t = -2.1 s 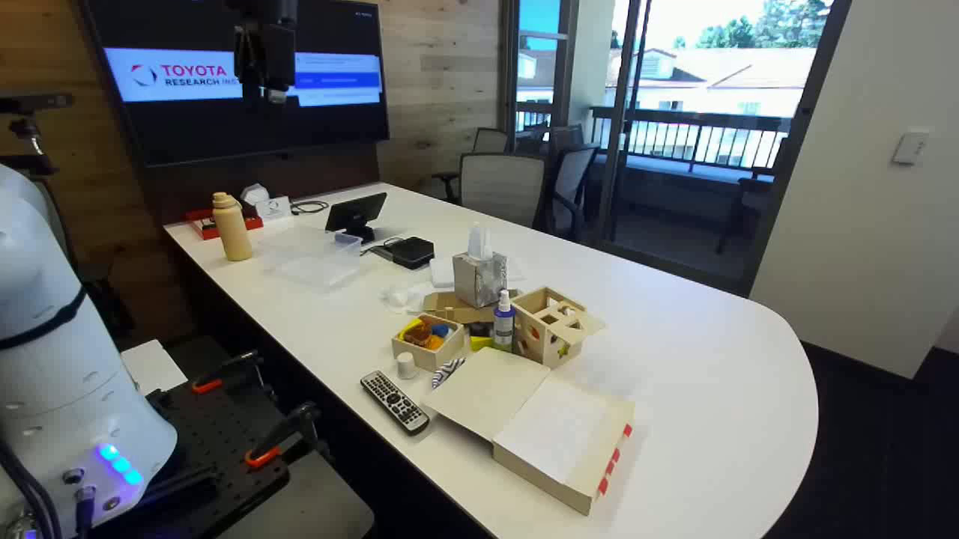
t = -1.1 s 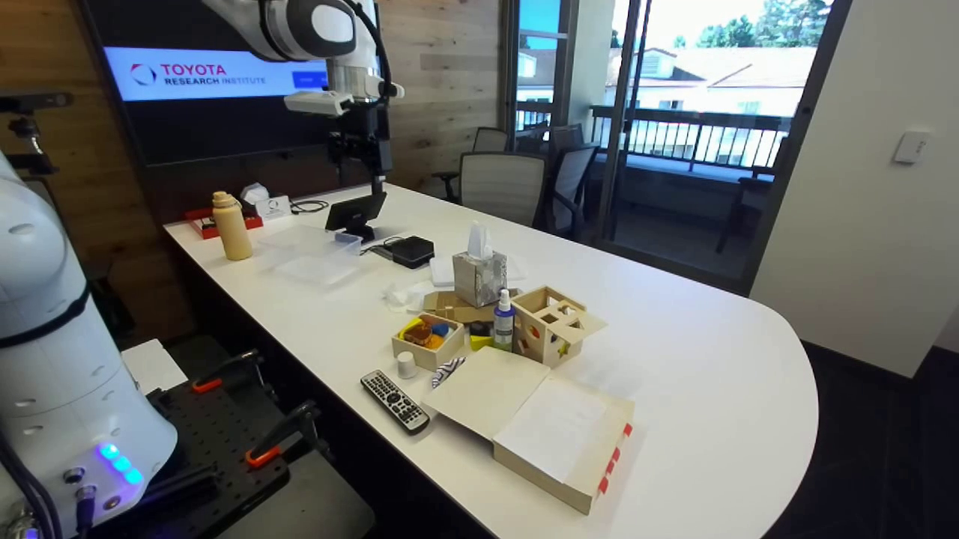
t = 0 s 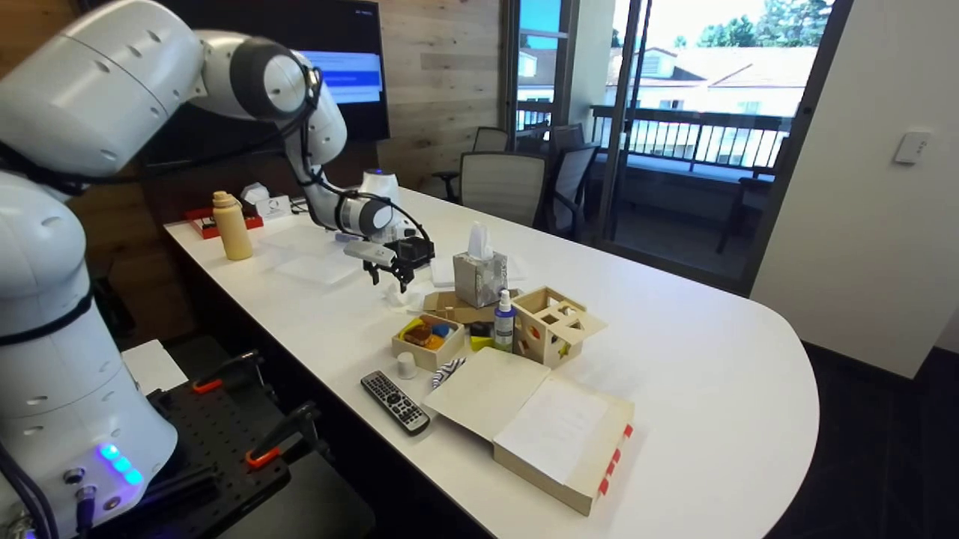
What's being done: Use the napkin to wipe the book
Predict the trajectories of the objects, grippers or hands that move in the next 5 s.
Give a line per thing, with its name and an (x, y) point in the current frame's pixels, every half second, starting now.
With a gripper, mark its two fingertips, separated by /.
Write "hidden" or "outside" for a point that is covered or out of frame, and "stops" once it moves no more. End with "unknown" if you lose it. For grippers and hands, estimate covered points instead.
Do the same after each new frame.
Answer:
white napkin: (408, 296) (408, 297) (408, 298) (412, 293) (434, 276) (470, 259) (499, 253) (530, 274) (541, 329) (551, 362) (569, 388)
gripper: (403, 289)/(377, 282) (410, 298)/(386, 292) (418, 303)/(402, 299) (414, 297)/(411, 297) (430, 271)/(427, 270) (469, 259)/(466, 258) (505, 253)/(502, 251) (554, 271)/(551, 269) (553, 332)/(551, 329) (561, 360)/(559, 357) (577, 387)/(575, 383)

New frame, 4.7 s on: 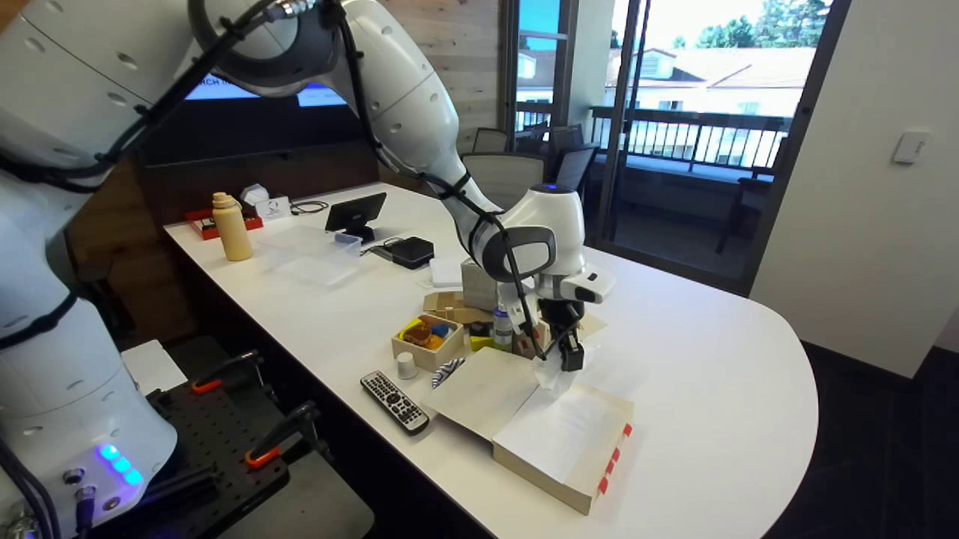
white napkin: (559, 373) (577, 401) (586, 412) (580, 408) (550, 390) (562, 400) (577, 413) (566, 406) (551, 396) (536, 401) (554, 410)
white paper sheet: (551, 427) (551, 427) (553, 430) (547, 421) (525, 400) (517, 409) stops
gripper: (570, 371)/(568, 368) (578, 401)/(576, 397) (584, 421)/(582, 417) (584, 423)/(582, 419) (552, 393)/(550, 389) (558, 411)/(556, 407) (576, 424)/(574, 420) (578, 442)/(577, 439) (550, 408)/(549, 405) (524, 409)/(523, 405) (547, 420)/(546, 416)

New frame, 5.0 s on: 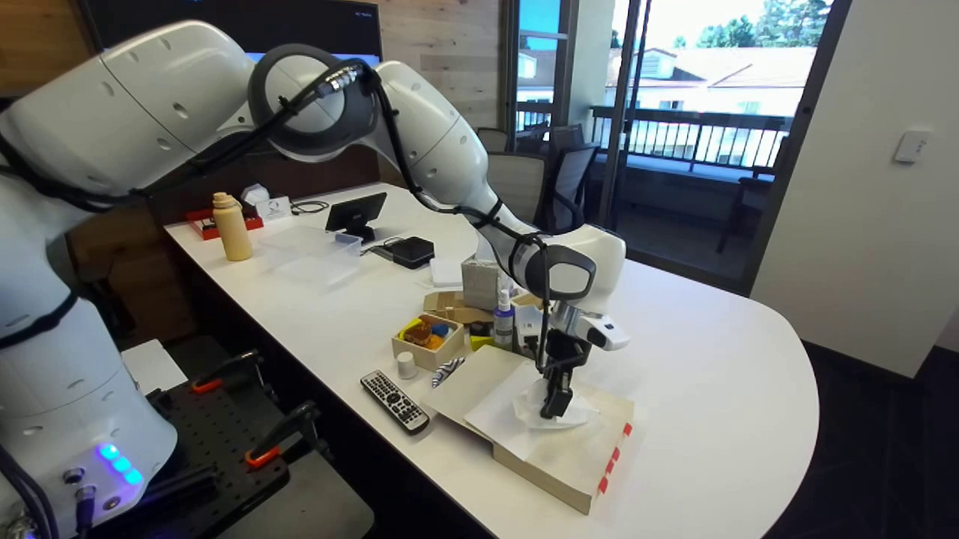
white napkin: (554, 410) (569, 428) (567, 437) (559, 430) (544, 401) (530, 407) (541, 427) (551, 454) (552, 459) (544, 433) (536, 389)
thick open book with red tabs: (532, 424) (532, 424) (532, 424) (532, 424) (532, 424) (532, 424) (532, 424) (532, 424) (530, 417) (531, 409) (532, 404)
white paper sheet: (517, 409) (517, 409) (517, 409) (517, 409) (517, 409) (517, 409) (517, 409) (517, 409) (517, 403) (518, 393) (518, 386)
gripper: (547, 420)/(546, 416) (562, 439)/(562, 436) (563, 462)/(563, 458) (551, 443)/(551, 439) (532, 409)/(531, 406) (514, 421)/(513, 418) (530, 437)/(530, 434) (545, 475)/(545, 471) (541, 484)/(542, 480) (534, 449)/(534, 445) (534, 400)/(533, 396)

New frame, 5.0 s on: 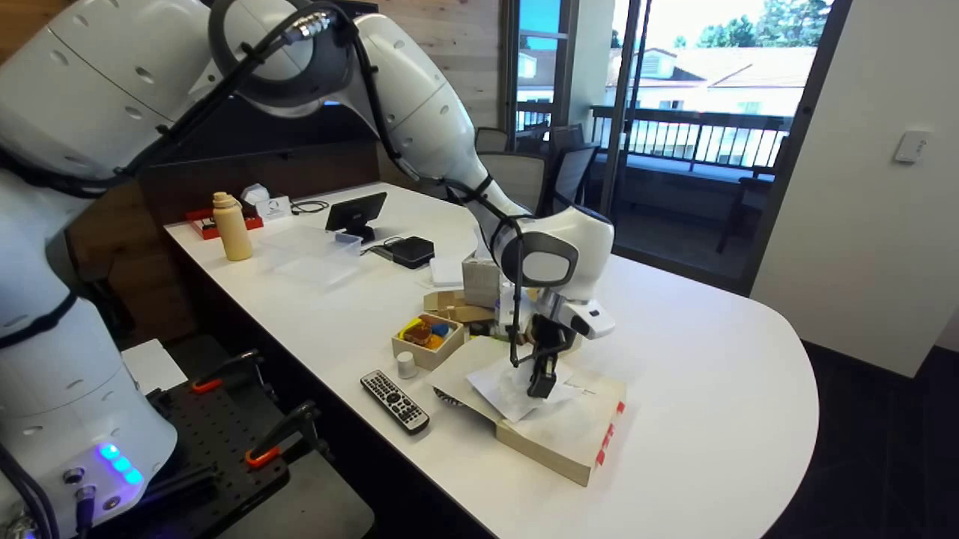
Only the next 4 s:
white napkin: (536, 389) (511, 316) (462, 274) (424, 287) (407, 299) (400, 311) (393, 322) stops
gripper: (534, 400)/(533, 396) (514, 319)/(512, 317) (457, 275)/(455, 273) (412, 283)/(409, 281) (410, 308)/(407, 306) (413, 310)/(403, 306) (422, 290)/(396, 280) (442, 256)/(414, 247) (469, 235)/(441, 229)

